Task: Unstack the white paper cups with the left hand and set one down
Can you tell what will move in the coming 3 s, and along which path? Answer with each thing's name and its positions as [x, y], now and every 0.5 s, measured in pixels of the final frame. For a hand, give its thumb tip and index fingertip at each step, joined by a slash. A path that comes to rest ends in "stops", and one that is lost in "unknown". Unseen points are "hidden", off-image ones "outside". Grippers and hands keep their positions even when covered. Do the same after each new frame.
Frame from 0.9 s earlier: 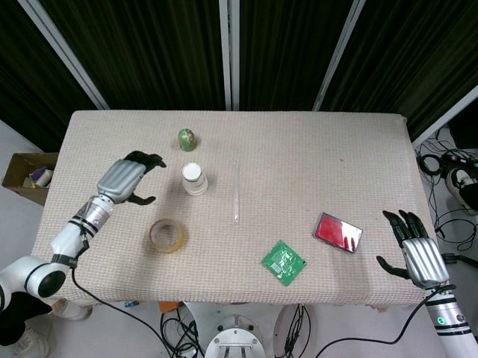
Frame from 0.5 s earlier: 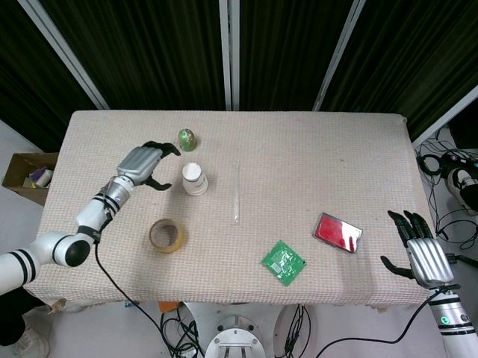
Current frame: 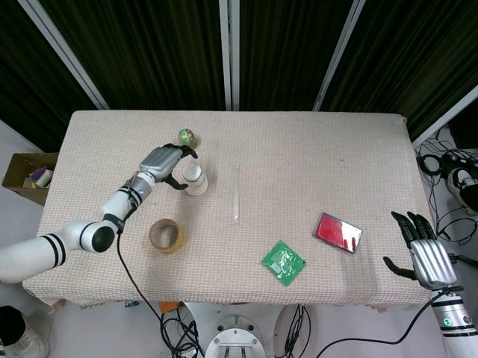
white paper cup: [194, 177] [194, 177] [186, 171] [173, 169] [165, 176] stops
left robot hand: [187, 186]/[196, 157] [188, 181]/[196, 159] [179, 176]/[186, 154] [166, 174]/[172, 153] [159, 179]/[164, 160] [157, 181]/[160, 153] [85, 191]/[80, 156]

